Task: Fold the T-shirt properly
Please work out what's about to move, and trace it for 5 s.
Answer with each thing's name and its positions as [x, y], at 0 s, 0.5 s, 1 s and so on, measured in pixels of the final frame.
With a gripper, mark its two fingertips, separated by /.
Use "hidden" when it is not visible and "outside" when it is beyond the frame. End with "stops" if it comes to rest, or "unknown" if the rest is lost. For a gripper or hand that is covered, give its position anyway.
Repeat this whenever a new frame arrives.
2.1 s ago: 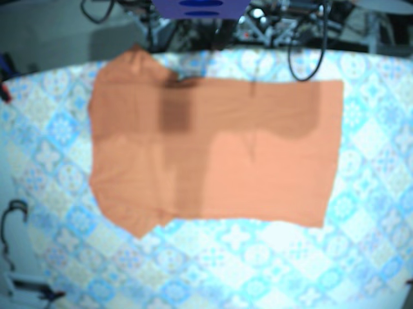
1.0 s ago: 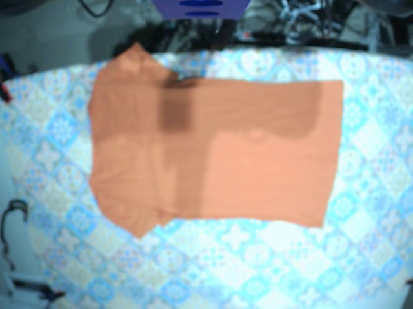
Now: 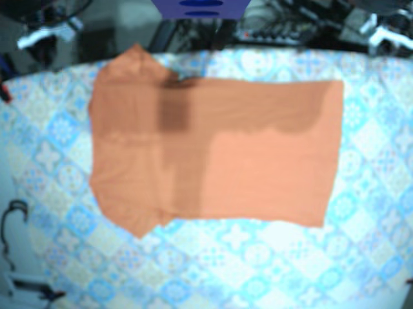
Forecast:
robot's left gripper: [393, 50]/[390, 47] [402, 89]/[400, 86] [402, 91]/[400, 88] [403, 94]/[399, 86] [403, 94]/[399, 86] [403, 94]/[399, 86] [403, 93]/[398, 85] [382, 81]/[378, 72] [354, 87]/[350, 74] [348, 98]/[345, 82] [345, 99]/[343, 83]
robot's right gripper: [47, 63]/[43, 67] [78, 109]/[75, 114] [66, 89]/[62, 96] [80, 73]/[74, 84] [99, 71]/[94, 81] [108, 69]/[103, 79] [108, 68]/[107, 69] stops

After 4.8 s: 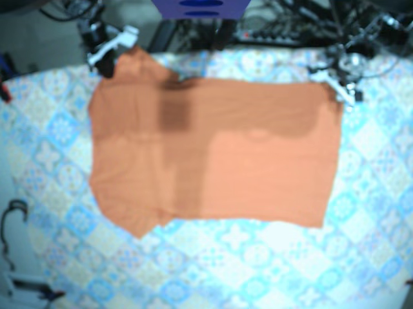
orange T-shirt: [209, 146] [209, 146] [208, 146] [209, 146] [211, 145] [214, 135] [210, 126] [211, 118] [209, 115] [212, 129] [213, 130]
robot's left gripper: [344, 99]/[343, 82] [310, 106]/[307, 89] [317, 106]/[315, 90] [319, 99]/[318, 90] [333, 91]/[333, 90] [333, 70]/[333, 69] [332, 60]/[331, 59] [331, 45]/[331, 44] [328, 40]/[328, 40] [338, 72]/[337, 71] [344, 87]/[344, 86]
robot's right gripper: [108, 71]/[107, 71] [108, 71]/[108, 71] [107, 71]/[107, 71] [107, 71]/[107, 71] [108, 71]/[107, 71] [101, 66]/[101, 66] [91, 59]/[91, 60] [87, 59]/[86, 60] [77, 66]/[77, 67] [83, 95]/[83, 96] [94, 96]/[94, 97]

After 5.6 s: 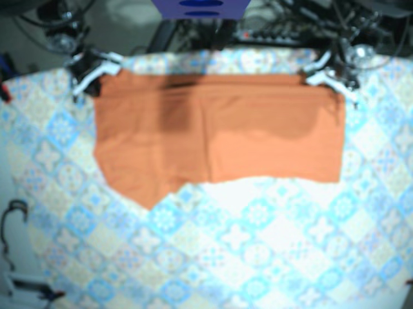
orange T-shirt: [214, 132] [214, 132] [214, 131] [214, 131] [202, 129] stops
robot's left gripper: [340, 90]/[340, 89] [338, 96]/[337, 94] [343, 106]/[334, 83] [343, 106]/[334, 82] [343, 105]/[334, 81] [343, 103]/[334, 79] [343, 96]/[335, 71] [343, 95]/[334, 71] [343, 91]/[335, 67] stops
robot's right gripper: [92, 95]/[92, 95] [92, 94]/[92, 95] [92, 93]/[91, 98] [92, 92]/[88, 103] [77, 94]/[71, 109] [85, 95]/[79, 110] [83, 89]/[76, 104] [77, 72]/[71, 88] [79, 65]/[72, 80] [80, 65]/[73, 80] [78, 72]/[72, 87]

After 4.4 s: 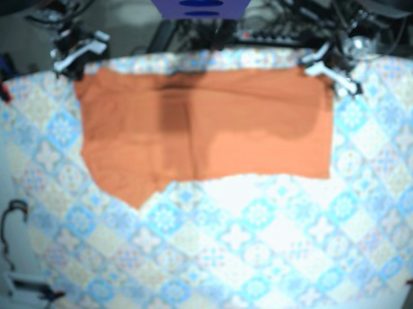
robot's left gripper: [343, 91]/[335, 67] [342, 88]/[334, 64] [343, 89]/[334, 65] [342, 85]/[334, 61] [338, 81]/[330, 57] [340, 77]/[332, 53] [336, 82]/[329, 57] [336, 82]/[329, 58] [334, 83]/[327, 59] [331, 96]/[321, 72] [332, 91]/[325, 72]
robot's right gripper: [80, 64]/[73, 80] [79, 70]/[72, 86] [79, 77]/[72, 92] [75, 82]/[74, 83] [82, 85]/[82, 86] stops

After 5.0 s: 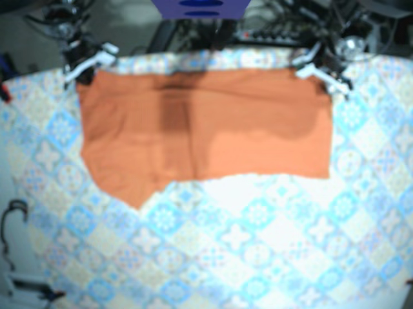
orange T-shirt: [201, 128] [201, 128] [202, 127] [205, 123] [205, 121] [206, 118] [208, 116] stops
robot's left gripper: [332, 91]/[325, 72] [325, 81]/[325, 79] [325, 72]/[324, 70] [331, 65]/[330, 64] [332, 63]/[331, 62] [335, 58]/[334, 56] [338, 57]/[338, 56] [338, 58]/[337, 54] [340, 64]/[336, 48] [341, 63]/[336, 45] [348, 68]/[342, 50]
robot's right gripper: [83, 83]/[83, 84] [83, 82]/[83, 83] [83, 73]/[83, 74] [83, 72]/[83, 72] [83, 68]/[83, 69] [83, 67]/[83, 68] [83, 64]/[83, 65] [83, 62]/[82, 65] [84, 51]/[81, 57] [83, 50]/[80, 56] [70, 49]/[67, 55]

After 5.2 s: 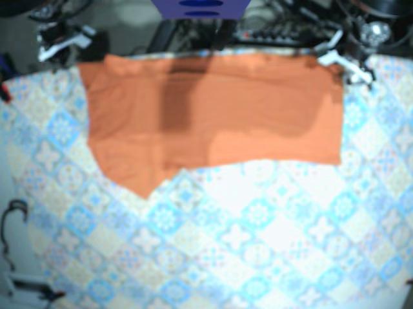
robot's left gripper: [354, 80]/[346, 62] [372, 114]/[355, 98] [376, 135]/[359, 134] [370, 148]/[361, 157] [364, 161]/[357, 172] [364, 159]/[357, 170] [365, 157]/[358, 169] [365, 155]/[358, 167] [365, 155]/[358, 167] [364, 155]/[357, 167] [350, 159]/[342, 169]
robot's right gripper: [62, 59]/[58, 65] [25, 97]/[17, 101] [30, 174]/[19, 175] [70, 199]/[61, 198] [111, 192]/[101, 192] [124, 180]/[113, 181] [123, 169]/[112, 170] [125, 176]/[114, 176] [134, 175]/[123, 175] [130, 172]/[130, 172] [130, 172]/[130, 172]

